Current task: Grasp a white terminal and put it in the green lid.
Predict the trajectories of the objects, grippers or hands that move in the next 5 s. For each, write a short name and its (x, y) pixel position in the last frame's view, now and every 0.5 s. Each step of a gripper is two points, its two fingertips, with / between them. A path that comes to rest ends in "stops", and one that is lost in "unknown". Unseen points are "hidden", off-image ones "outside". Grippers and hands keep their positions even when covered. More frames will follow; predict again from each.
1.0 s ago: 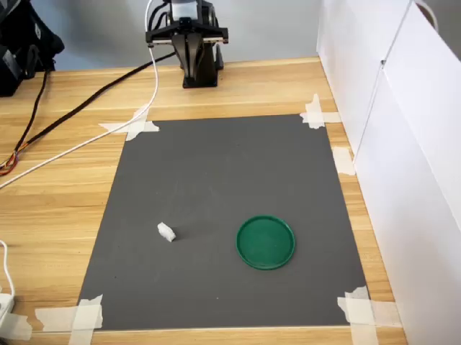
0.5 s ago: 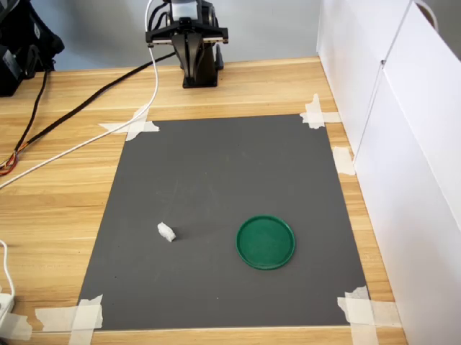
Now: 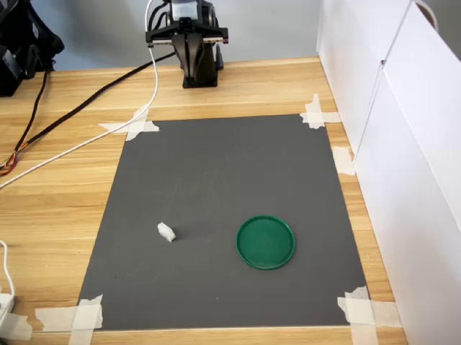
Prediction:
gripper: (191, 82)/(191, 82) (184, 62)/(184, 62) (178, 68)/(178, 68) (178, 101)/(178, 101) (163, 136)/(163, 136) (155, 154)/(155, 154) (160, 172)/(140, 188) (170, 178)/(133, 212) (180, 201)/(146, 235) (184, 212)/(152, 246) (178, 220)/(158, 243)

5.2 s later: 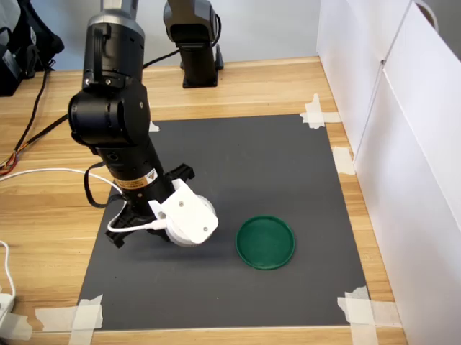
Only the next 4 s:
white terminal: hidden (209, 215) (244, 223) (264, 230) (261, 234) stops
gripper: (172, 227)/(164, 236) (206, 213)/(202, 218) (263, 215)/(259, 220) (263, 227)/(259, 232) (270, 220)/(253, 245) (244, 168)/(225, 176) (120, 3)/(120, 3) (130, 55)/(130, 55) (158, 84)/(158, 84)

